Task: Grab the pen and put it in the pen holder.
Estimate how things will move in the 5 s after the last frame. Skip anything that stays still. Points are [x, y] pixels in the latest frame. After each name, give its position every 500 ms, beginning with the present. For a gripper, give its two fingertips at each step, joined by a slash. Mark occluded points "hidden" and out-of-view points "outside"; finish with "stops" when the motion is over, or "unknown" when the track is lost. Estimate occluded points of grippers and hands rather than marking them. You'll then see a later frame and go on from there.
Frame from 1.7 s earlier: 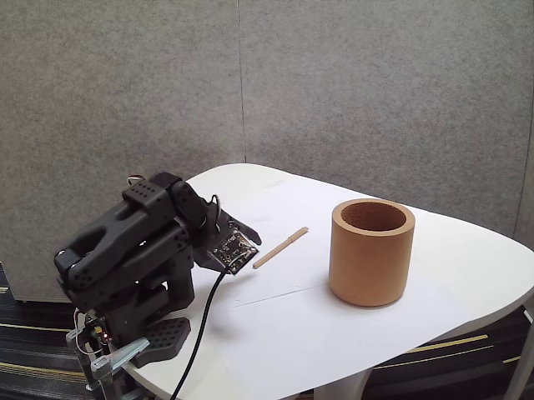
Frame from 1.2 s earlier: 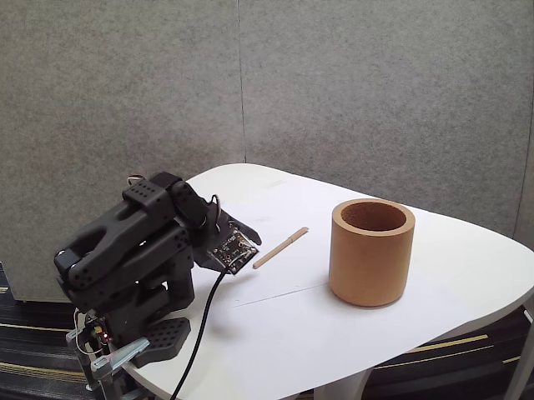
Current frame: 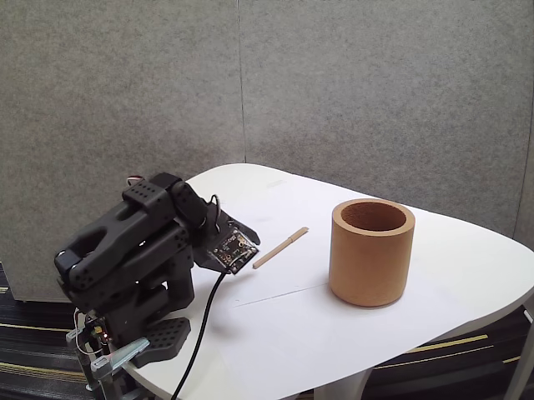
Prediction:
tan pen: [281, 248] [281, 248] [281, 248] [281, 248] [281, 248] [281, 248] [281, 248] [281, 248] [281, 248] [278, 246] [279, 216]
gripper: [226, 288]/[238, 265] [227, 288]/[238, 265] [231, 283]/[242, 260] [240, 246]/[256, 224] [271, 210]/[296, 196] [277, 242]/[302, 234] [278, 248]/[303, 240] [271, 255]/[295, 248] [272, 257]/[295, 250] [272, 256]/[272, 256] [273, 256]/[274, 256]

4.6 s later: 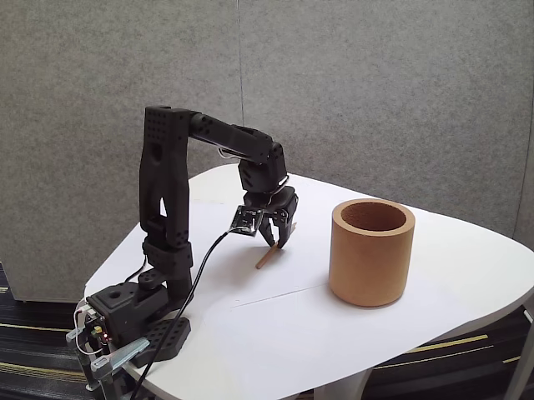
tan pen: [277, 246] [279, 209] [282, 171] [288, 135] [308, 104] [328, 72] [349, 110] [370, 147] [376, 177] [377, 188] [372, 212]
gripper: [272, 256]/[272, 256] [275, 257]/[275, 257] [294, 196]/[294, 196] [290, 137]/[290, 137] [298, 106]/[298, 106] [328, 74]/[328, 74] [355, 81]/[355, 81] [380, 144]/[380, 144] [379, 179]/[379, 179] [383, 181]/[383, 181] [374, 212]/[374, 212]

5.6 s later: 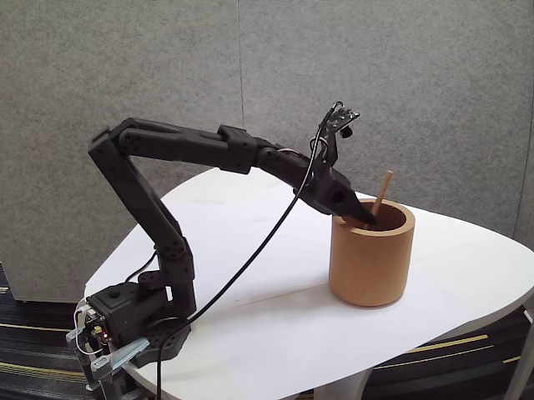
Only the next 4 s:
tan pen: [370, 221] [369, 233] stops
gripper: [374, 219]/[374, 219] [376, 220]/[367, 212] [376, 220]/[364, 210] [395, 141]/[381, 133] [362, 101]/[347, 95] [304, 178]/[302, 156] [276, 268]/[286, 247] [264, 291]/[276, 272] [264, 291]/[277, 272]

